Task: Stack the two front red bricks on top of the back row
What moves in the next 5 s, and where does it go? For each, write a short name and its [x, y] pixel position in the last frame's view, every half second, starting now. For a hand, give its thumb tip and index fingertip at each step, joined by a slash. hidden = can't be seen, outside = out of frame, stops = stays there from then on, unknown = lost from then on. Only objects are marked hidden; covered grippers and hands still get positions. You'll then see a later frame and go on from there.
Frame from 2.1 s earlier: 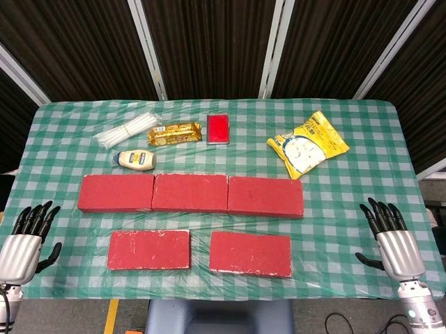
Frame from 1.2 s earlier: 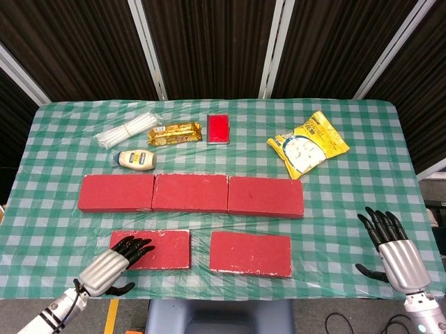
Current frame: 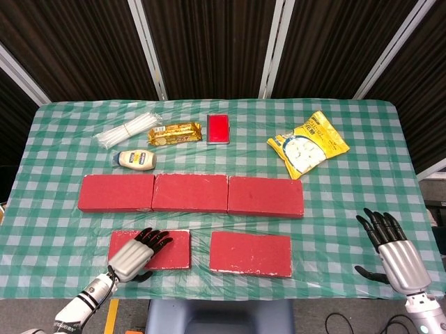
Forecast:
red brick: [149, 250] [150, 248] [149, 248] [148, 247] [146, 244] [145, 243] [144, 243] [143, 238] [151, 208] [156, 191] [157, 186]
left robot hand: [152, 272]/[172, 239] [152, 269]/[171, 235] [148, 268]/[168, 235] [147, 267]/[165, 233] [145, 264]/[162, 229] [144, 264]/[161, 227] [142, 263]/[159, 226] [141, 259]/[158, 222] [148, 229]/[165, 194] [153, 210]/[169, 178] [155, 203]/[171, 172]
right robot hand: [355, 266]/[357, 216] [354, 266]/[355, 216] [354, 266]/[355, 216] [354, 266]/[355, 216] [353, 267]/[354, 217] [353, 267]/[353, 217] [353, 267]/[353, 217] [353, 266]/[354, 216] [356, 260]/[360, 210] [357, 255]/[362, 207] [356, 253]/[361, 205]

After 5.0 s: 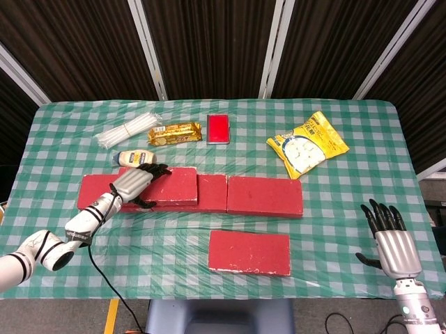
left robot hand: [155, 203]/[171, 172] [155, 204]/[171, 173] [155, 207]/[171, 173] [154, 209]/[170, 176] [154, 211]/[171, 178] [154, 213]/[172, 179] [123, 228]/[136, 191] [95, 239]/[102, 200] [83, 242]/[86, 203] [80, 241]/[82, 203] [79, 241]/[82, 202]
right robot hand: [356, 253]/[361, 205] [356, 253]/[361, 205] [357, 254]/[362, 205] [357, 254]/[363, 205] [358, 254]/[364, 205] [357, 254]/[363, 206] [330, 262]/[329, 214] [294, 271]/[287, 223] [263, 276]/[252, 230] [255, 274]/[245, 229] [254, 269]/[245, 225]

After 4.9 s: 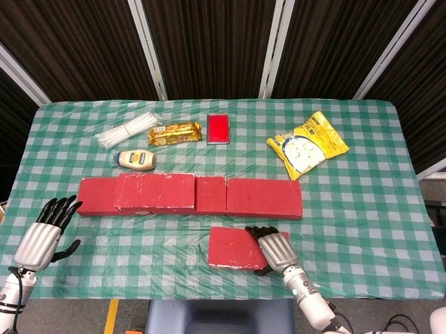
red brick: [249, 249] [247, 234] [238, 182] [240, 184] [239, 188] [237, 191] stops
right robot hand: [254, 272]/[245, 228] [256, 258]/[246, 211] [246, 205]/[234, 159] [247, 204]/[236, 162] [245, 207]/[234, 167] [244, 211]/[233, 170] [244, 212]/[232, 171] [245, 211]/[233, 168] [246, 210]/[235, 167] [256, 209]/[246, 165] [267, 210]/[259, 167]

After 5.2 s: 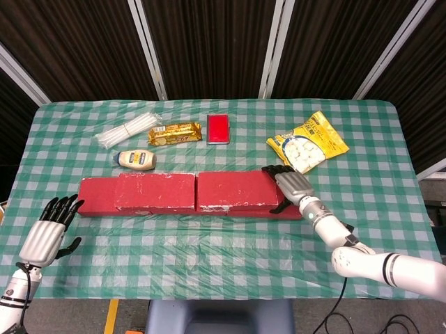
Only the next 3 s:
red brick: [236, 191] [234, 193] [233, 193] [233, 193] [231, 194] stops
right robot hand: [270, 212]/[262, 168] [272, 212]/[264, 168] [289, 217]/[280, 173] [290, 226]/[280, 186] [285, 231]/[274, 192] [293, 235]/[285, 192] [329, 241]/[332, 193]

